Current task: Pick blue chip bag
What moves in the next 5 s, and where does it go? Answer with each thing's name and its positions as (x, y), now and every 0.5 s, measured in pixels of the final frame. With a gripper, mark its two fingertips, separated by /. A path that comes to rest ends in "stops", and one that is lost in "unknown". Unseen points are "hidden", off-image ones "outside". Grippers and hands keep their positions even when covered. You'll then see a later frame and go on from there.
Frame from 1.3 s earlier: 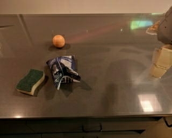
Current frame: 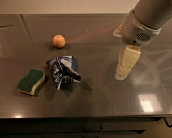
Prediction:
blue chip bag: (63, 71) (63, 71) (63, 71) (63, 71) (63, 71) (63, 71) (63, 71) (63, 71) (63, 70) (65, 68) (66, 61)
robot gripper with beige fingers: (120, 78)/(115, 34) (100, 79)/(100, 38) (85, 80)/(87, 41) (73, 83)/(77, 45) (64, 88)/(70, 50) (57, 90)/(63, 53) (50, 91)/(56, 56) (51, 89)/(56, 59) (53, 84)/(56, 63) (60, 74)/(61, 64) (63, 64)/(64, 59)

